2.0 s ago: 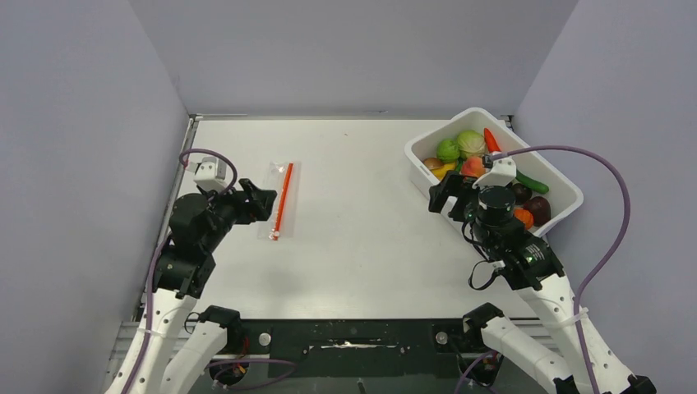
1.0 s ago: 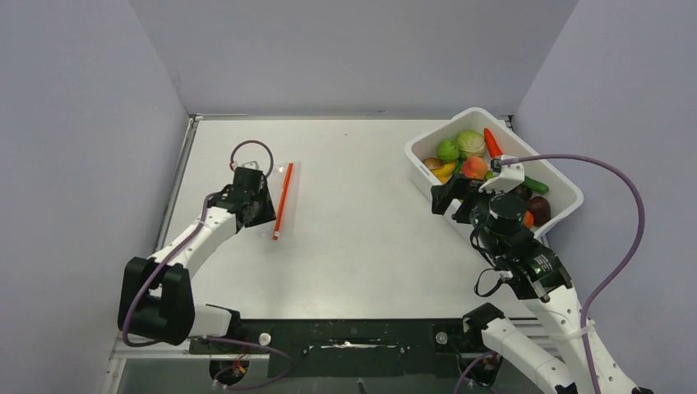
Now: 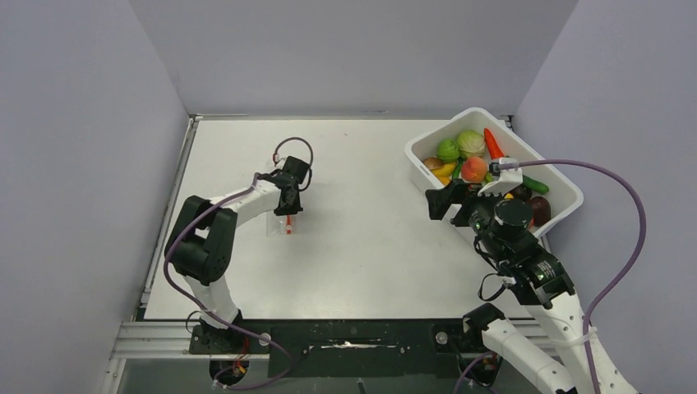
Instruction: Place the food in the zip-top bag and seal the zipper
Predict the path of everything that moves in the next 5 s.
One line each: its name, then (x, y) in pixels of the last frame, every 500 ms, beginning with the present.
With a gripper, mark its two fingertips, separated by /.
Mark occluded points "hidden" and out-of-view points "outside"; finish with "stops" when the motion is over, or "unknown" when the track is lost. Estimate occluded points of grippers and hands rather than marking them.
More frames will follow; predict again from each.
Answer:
clear zip-top bag with red zipper: (284, 198) (300, 196) (315, 194) (328, 192) (331, 188) (336, 194) (339, 205) (336, 219) (332, 228) (330, 233) (333, 238)
robot's left gripper: (288, 212)/(288, 212) (303, 191)/(303, 191) (321, 200)/(321, 200) (328, 207)/(328, 207) (330, 198)/(330, 198) (306, 183)/(317, 178) (303, 172)/(316, 167) (321, 191)/(334, 187) (321, 192)/(335, 189) (321, 185)/(328, 184) (321, 193)/(321, 193)
robot's right gripper: (427, 190)/(459, 191) (397, 197)/(424, 198) (360, 218)/(376, 216) (334, 216)/(348, 215) (326, 219)/(333, 217) (346, 209)/(348, 208) (346, 224)/(347, 223) (340, 234)/(341, 233) stops

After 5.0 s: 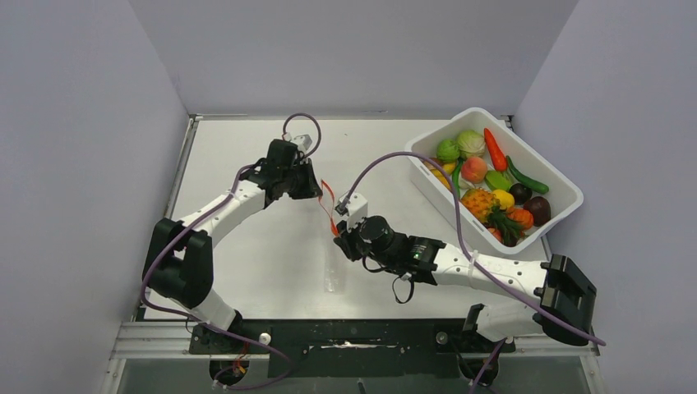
clear zip-top bag with red zipper: (333, 238) (338, 234) (340, 228) (325, 234) (325, 234) (323, 236) (324, 236) (324, 234) (333, 213) (333, 204) (332, 198)
robot's left gripper: (321, 193)/(321, 193) (326, 193)/(326, 193) (328, 193)/(328, 193) (328, 196)/(328, 196) (330, 198)/(330, 198) (329, 199)/(329, 199) (328, 199)/(328, 199) (327, 198)/(327, 198) (324, 189)/(330, 189) (323, 175)/(338, 179) (324, 183)/(335, 186)
robot's right gripper: (338, 238)/(339, 237) (333, 230)/(351, 222) (358, 200)/(368, 200) (348, 196)/(359, 198) (336, 195)/(348, 198) (336, 194)/(346, 196) (338, 196)/(344, 197) (334, 205)/(341, 206) (337, 193)/(337, 193) (337, 174)/(337, 174) (338, 172)/(338, 172)

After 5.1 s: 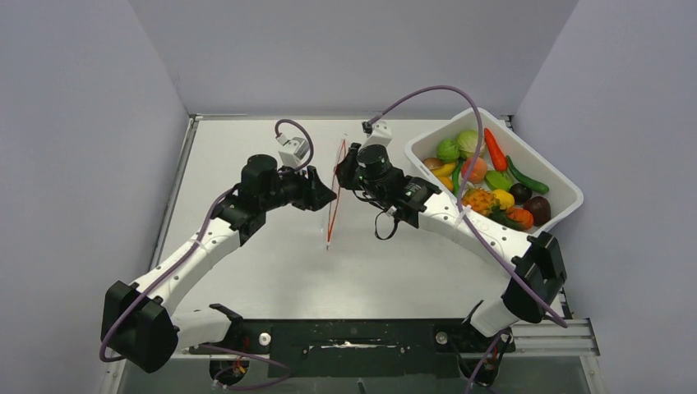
clear zip-top bag with red zipper: (332, 197) (332, 196) (322, 192) (312, 187) (306, 183) (300, 179) (294, 174) (294, 176) (295, 180) (292, 183) (293, 186)
robot's left gripper: (326, 191)/(335, 194) (318, 188)/(330, 191) (311, 181)/(311, 181) (280, 156)/(280, 156) (289, 173)/(289, 173) (288, 173)/(288, 173) (287, 170)/(287, 170) (292, 142)/(292, 142) (291, 163)/(291, 163) (299, 165)/(299, 165) (278, 168)/(278, 168)
robot's right gripper: (337, 169)/(337, 169) (338, 169)/(338, 169) (337, 171)/(337, 171) (342, 176)/(342, 176) (337, 178)/(346, 179) (320, 169)/(323, 169) (292, 156)/(292, 156) (302, 172)/(302, 172) (297, 171)/(297, 171) (300, 181)/(300, 181) (318, 197)/(318, 197)

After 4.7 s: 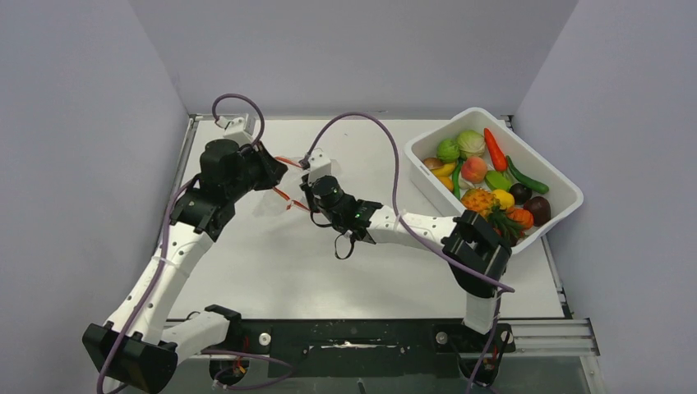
clear zip-top bag with red zipper: (292, 185) (294, 187) (295, 187) (291, 181) (292, 180) (293, 188) (291, 198) stops
robot's left gripper: (284, 166)/(284, 166) (278, 171)/(278, 171) (279, 174)/(279, 174) (278, 162)/(278, 162) (274, 165)/(274, 165) (272, 174)/(272, 174) (273, 189)/(273, 189) stops
robot's right gripper: (310, 189)/(310, 189) (316, 198)/(319, 197) (306, 169)/(324, 171) (323, 173)/(338, 178) (332, 180)/(339, 182) (353, 162)/(370, 159) (435, 148)/(457, 148) (473, 169)/(494, 172) (474, 160)/(497, 162) (469, 164)/(489, 165) (471, 165)/(487, 166)

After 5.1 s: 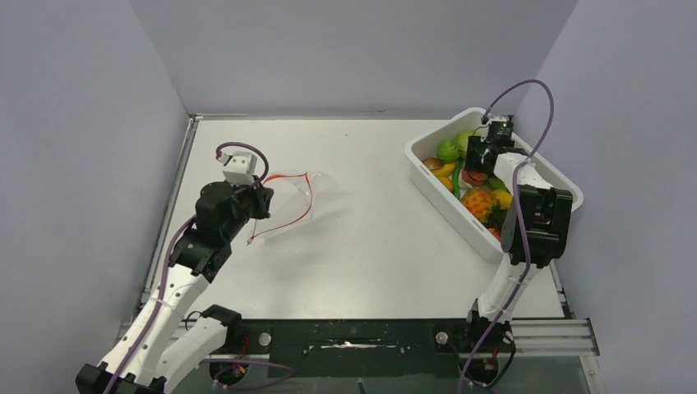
red-orange peach: (474, 172) (456, 163) (425, 156) (354, 167) (310, 193) (303, 206) (291, 210) (282, 215) (275, 220) (280, 225) (277, 227)
robot's left gripper: (271, 190)/(271, 190) (271, 190)/(271, 190) (273, 190)/(273, 190) (283, 188)/(283, 188) (287, 184)/(287, 184) (286, 184)/(286, 184) (286, 181)/(286, 181) (278, 182)/(278, 182) (264, 183)/(264, 183) (267, 189)/(267, 189) (268, 189)/(268, 189)
robot's right gripper: (471, 167)/(487, 168) (466, 155)/(483, 157) (427, 147)/(446, 146) (348, 167)/(363, 161) (309, 189)/(323, 182) (304, 191)/(325, 181) (314, 190)/(326, 186) (330, 176)/(330, 176) (319, 183)/(320, 182) (320, 177)/(331, 173) (347, 156)/(360, 150)

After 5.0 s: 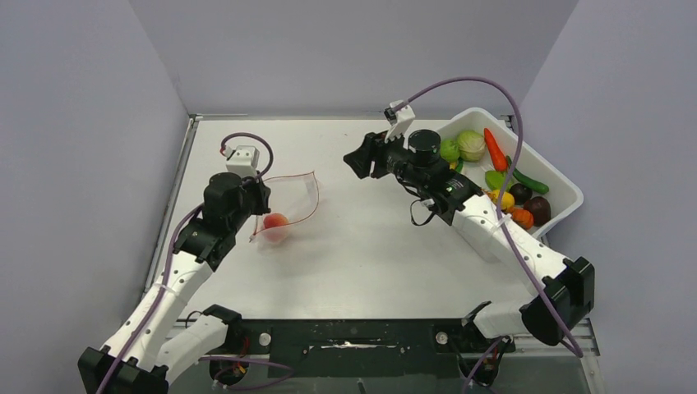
round bright green vegetable: (448, 150) (448, 150) (448, 150) (448, 150) (448, 150) (448, 151) (448, 151) (429, 155) (409, 158) (389, 162) (344, 169)
robot's right gripper: (348, 156)/(362, 151) (437, 140)/(455, 140) (465, 156)/(486, 157) (453, 147)/(476, 146) (445, 147)/(465, 145) (443, 148)/(461, 146) (444, 148)/(457, 146) (453, 146)/(467, 145) (431, 144)/(447, 141) (386, 161)/(400, 156) (343, 169)/(354, 162)

